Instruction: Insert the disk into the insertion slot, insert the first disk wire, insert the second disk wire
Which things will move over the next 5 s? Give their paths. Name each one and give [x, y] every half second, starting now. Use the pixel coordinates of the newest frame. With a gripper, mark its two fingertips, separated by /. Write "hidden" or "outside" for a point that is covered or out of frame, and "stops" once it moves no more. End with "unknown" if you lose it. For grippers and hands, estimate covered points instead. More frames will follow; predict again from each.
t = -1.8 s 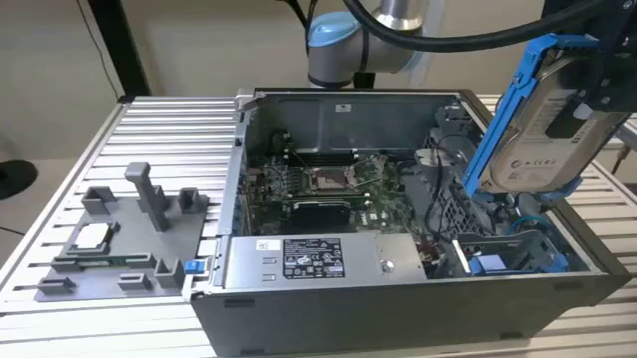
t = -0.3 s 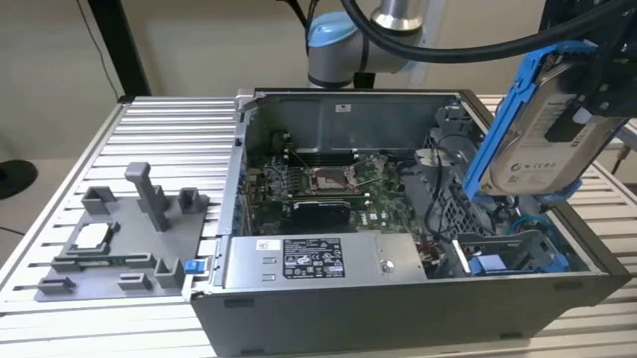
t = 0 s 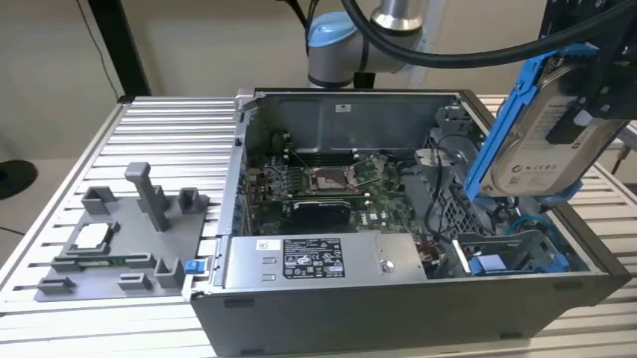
hard disk in blue caddy: [551, 128] [554, 133] [555, 136] [555, 138] [555, 139] [555, 141] [556, 145] [556, 149] [556, 154] stops
gripper: [550, 130]/[550, 130] [552, 134]/[552, 134] [554, 138]/[554, 138] [555, 138]/[555, 138] [555, 139]/[555, 139] [553, 141]/[553, 141] [554, 145]/[554, 145] [557, 150]/[557, 150] [557, 156]/[557, 156] [557, 160]/[557, 160] [556, 161]/[556, 161]

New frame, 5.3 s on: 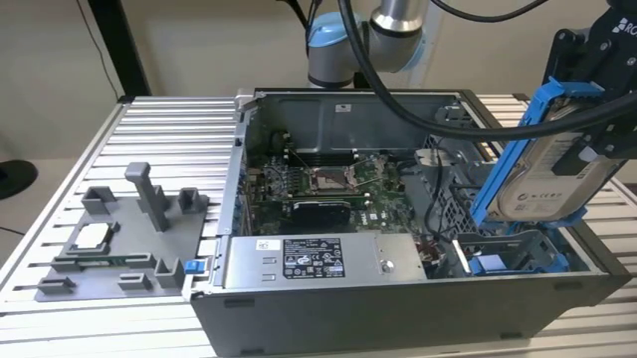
hard disk in blue caddy: [555, 159] [555, 159] [554, 161] [551, 167] [549, 170] [548, 173] [546, 176] [545, 179] [543, 181] [541, 184] [538, 188]
gripper: [556, 161]/[556, 161] [556, 161]/[556, 161] [555, 163]/[555, 163] [550, 169]/[550, 169] [547, 175]/[547, 175] [545, 180]/[545, 180] [543, 181]/[543, 181] [543, 181]/[543, 181] [542, 182]/[542, 182] [540, 184]/[540, 184] [538, 188]/[538, 188]

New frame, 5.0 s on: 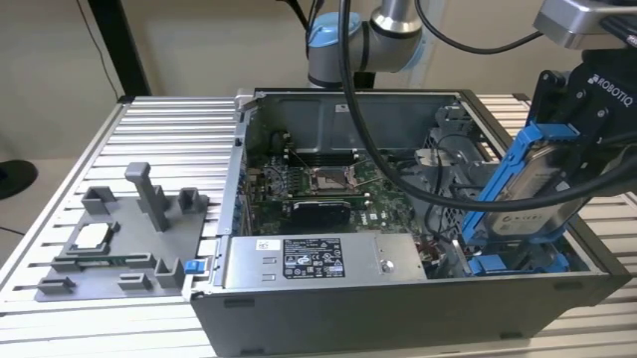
hard disk in blue caddy: [538, 188] [538, 191] [538, 193] [538, 193] [538, 194] [537, 195] [536, 196] [535, 197] [535, 199] stops
gripper: [538, 188]/[538, 188] [537, 191]/[537, 191] [537, 193]/[537, 193] [537, 193]/[537, 193] [537, 194]/[537, 194] [537, 194]/[537, 194] [536, 195]/[536, 195] [535, 196]/[535, 196] [535, 198]/[535, 198] stops

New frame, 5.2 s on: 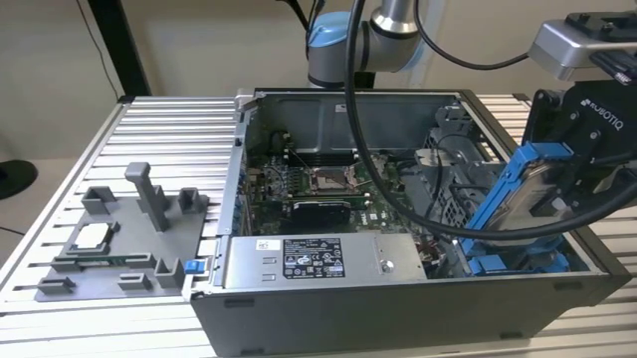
hard disk in blue caddy: [535, 204] [533, 206] [532, 208] [531, 210] [531, 211] [530, 213] [526, 218] [522, 223] [519, 227] [515, 231] [514, 232]
gripper: [535, 203]/[535, 203] [533, 203]/[533, 203] [532, 206]/[532, 206] [531, 208]/[531, 208] [531, 208]/[531, 208] [530, 209]/[530, 209] [527, 213]/[527, 213] [523, 217]/[523, 217] [519, 222]/[519, 222] [516, 227]/[516, 227] [514, 229]/[514, 229]

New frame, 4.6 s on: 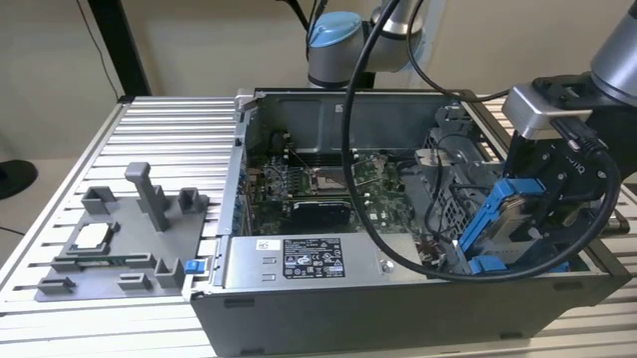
hard disk in blue caddy: [515, 232] [514, 232] [511, 237] [505, 247] [498, 258] [492, 268] stops
gripper: [515, 228]/[515, 228] [514, 229]/[514, 229] [502, 194]/[542, 256] [504, 189]/[546, 252] [511, 177]/[556, 241] [506, 172]/[550, 236] [497, 166]/[538, 227] [492, 161]/[531, 220] [502, 194]/[502, 194] [497, 191]/[497, 191] [497, 191]/[497, 191]

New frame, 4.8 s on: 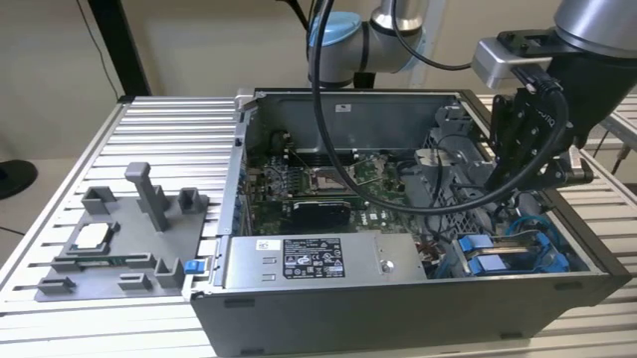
gripper: [497, 191]/[497, 191] [497, 191]/[497, 191] [497, 191]/[497, 191] [497, 191]/[497, 191] [502, 195]/[502, 195] [511, 201]/[511, 201] [518, 205]/[518, 205] stops

